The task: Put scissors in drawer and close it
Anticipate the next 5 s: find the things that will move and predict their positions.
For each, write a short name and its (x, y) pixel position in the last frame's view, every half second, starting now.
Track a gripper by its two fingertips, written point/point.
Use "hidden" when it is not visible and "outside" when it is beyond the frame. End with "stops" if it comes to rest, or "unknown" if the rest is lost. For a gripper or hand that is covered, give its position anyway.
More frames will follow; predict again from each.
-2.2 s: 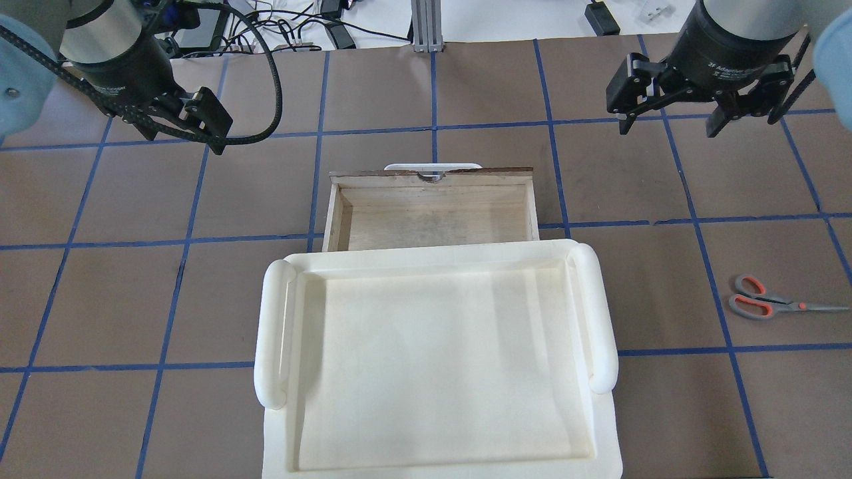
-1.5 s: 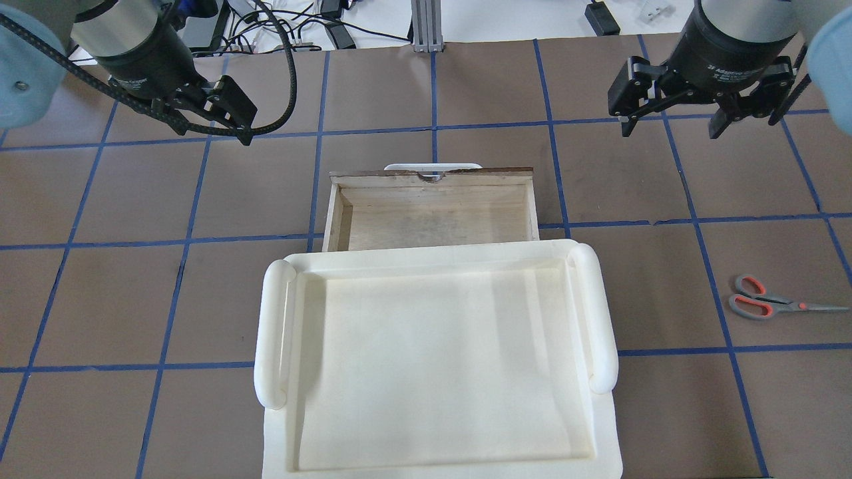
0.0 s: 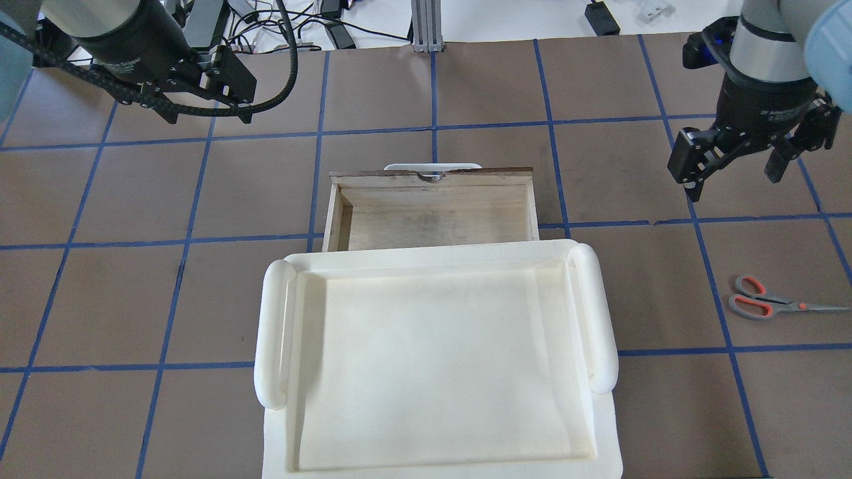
robot's left gripper: (178, 118)/(247, 117) (131, 84)/(210, 85) (148, 103)/(221, 107) (163, 112)/(232, 116) (156, 104)/(228, 107) (143, 101)/(218, 105) (135, 102)/(211, 106) (154, 116)/(224, 119) (163, 118)/(232, 122) stops
robot's right gripper: (701, 195)/(778, 177) (750, 217)/(804, 192) (825, 251)/(851, 214) outside (835, 328)/(841, 281) (814, 328)/(815, 281) (808, 326)/(808, 285) (805, 323)/(800, 280) (801, 323)/(795, 286) stops

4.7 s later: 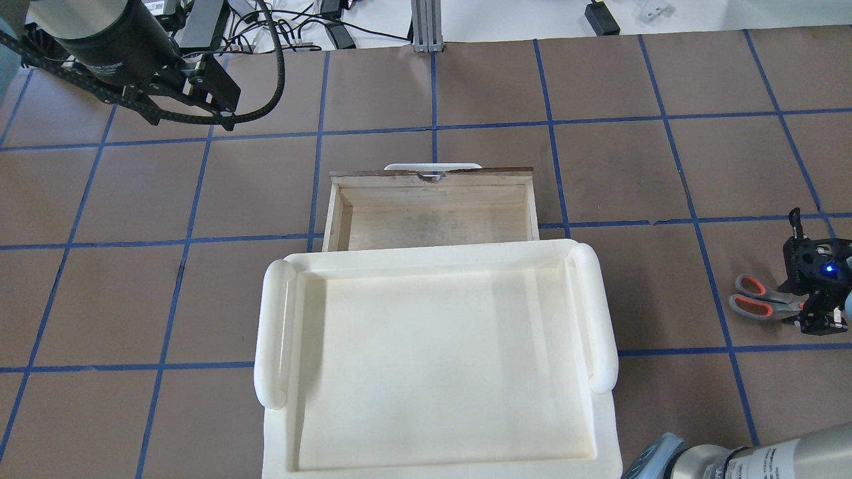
orange and grey scissors: (783, 301) (783, 301) (783, 301) (785, 298) (789, 293) (799, 273) (808, 215) (761, 158) (661, 140) (555, 150) (474, 171)
robot's left gripper: (161, 120)/(230, 125) (161, 121)/(230, 125) (159, 122)/(228, 125) (157, 121)/(227, 125) (148, 124)/(219, 127) (149, 128)/(219, 132) (151, 132)/(220, 135) stops
robot's right gripper: (799, 320)/(794, 290) (800, 319)/(795, 289) (798, 318)/(794, 291) (797, 314)/(794, 294) (800, 309)/(797, 292) (813, 288)/(811, 271) (834, 226)/(830, 208) (785, 165)/(781, 146) (670, 149)/(668, 129) (563, 169)/(564, 149) (471, 183)/(473, 164)

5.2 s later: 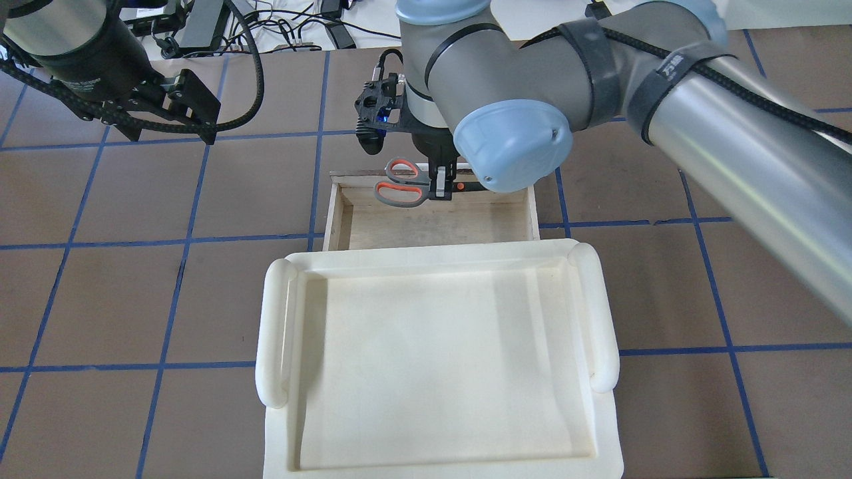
orange and grey scissors: (439, 185) (432, 201) (425, 218) (420, 231) stops
robot's left gripper: (141, 137)/(211, 139) (139, 139)/(209, 142) (139, 140)/(209, 143) (138, 140)/(208, 142) (138, 141)/(208, 143) (139, 141)/(209, 143) (140, 140)/(210, 142) (138, 138)/(207, 140) (130, 137)/(199, 137) (137, 141)/(206, 141) (168, 140)/(233, 142)
robot's right gripper: (445, 199)/(447, 182) (430, 212)/(431, 195) (431, 235)/(432, 218) (429, 241)/(429, 224) (428, 253)/(429, 207) (426, 238)/(428, 187) (467, 188)/(474, 131) (550, 161)/(579, 103) (566, 147)/(633, 113) (565, 134)/(643, 121) (564, 130)/(643, 125)

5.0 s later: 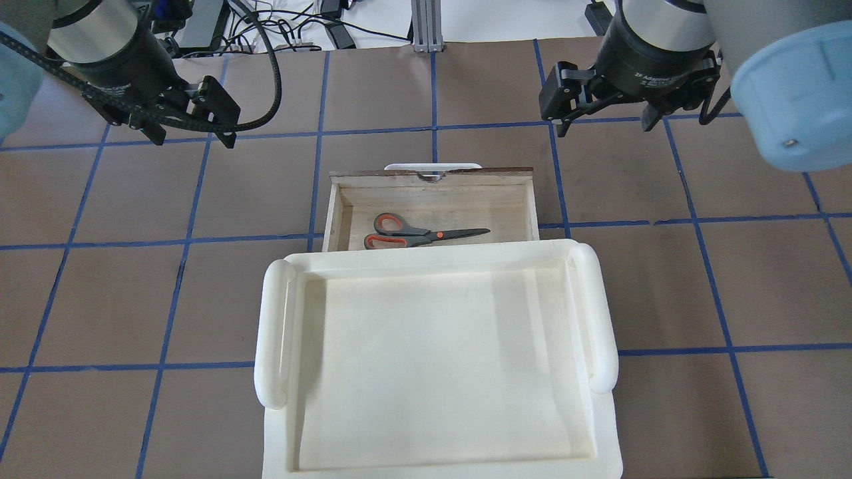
robot's left gripper: (166, 141)/(231, 143) (211, 119)/(273, 117) (303, 106)/(359, 102) (354, 130)/(406, 126) (371, 136)/(421, 132) (377, 146)/(424, 143) (379, 155)/(426, 154) (379, 161)/(426, 159) (377, 165)/(425, 164) (377, 169)/(425, 168) (375, 174)/(424, 173)

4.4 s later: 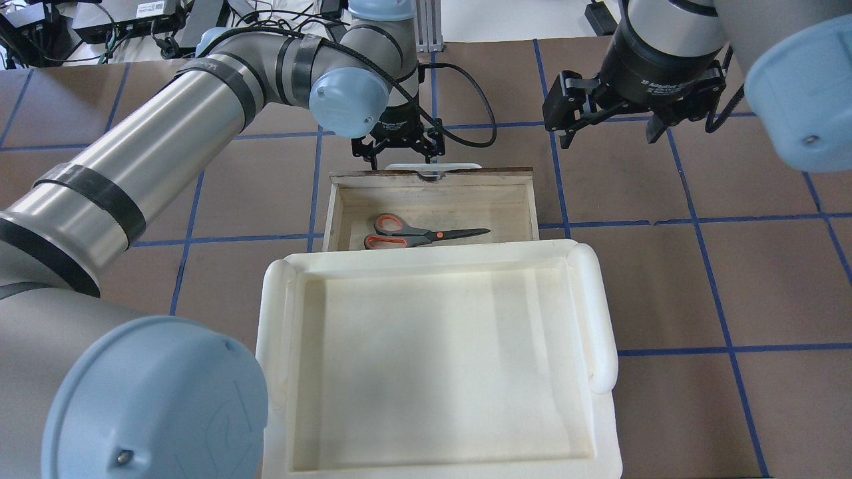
orange and grey scissors: (422, 234) (421, 237) (421, 240) (421, 241) (421, 241) (421, 241) (421, 243) (420, 248) (417, 255) (416, 261) hidden
wooden drawer with white handle: (431, 221) (430, 224) (428, 228) (427, 229) (427, 229) (427, 229) (427, 231) (426, 236) (425, 243) (424, 249) (423, 259)
robot's left gripper: (377, 168)/(426, 167) (375, 173)/(424, 172) (371, 172)/(421, 171) (368, 162)/(420, 159) (370, 161)/(419, 159) (372, 174)/(421, 173) (372, 182)/(421, 181) (370, 183)/(420, 183) (366, 188)/(417, 188) (363, 195)/(414, 195) (359, 205)/(412, 205)

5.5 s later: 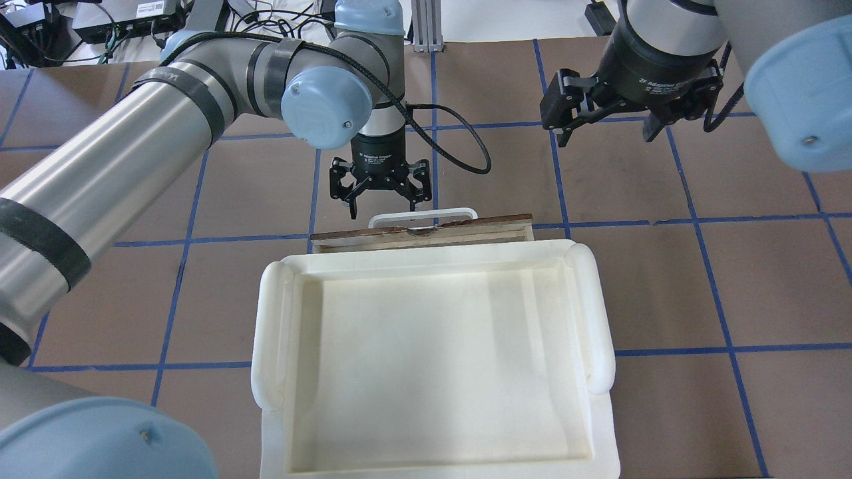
wooden drawer with white handle: (423, 273) (426, 288) (429, 301) hidden hidden hidden hidden hidden hidden hidden hidden
robot's left gripper: (356, 216)/(409, 217) (354, 231)/(407, 233) (357, 243)/(411, 244) (358, 253)/(413, 254) (356, 259)/(412, 261) (355, 259)/(411, 261) (344, 226)/(400, 226) (278, 170)/(338, 172) (188, 124)/(256, 126) (143, 112)/(221, 112) (151, 98)/(228, 95)

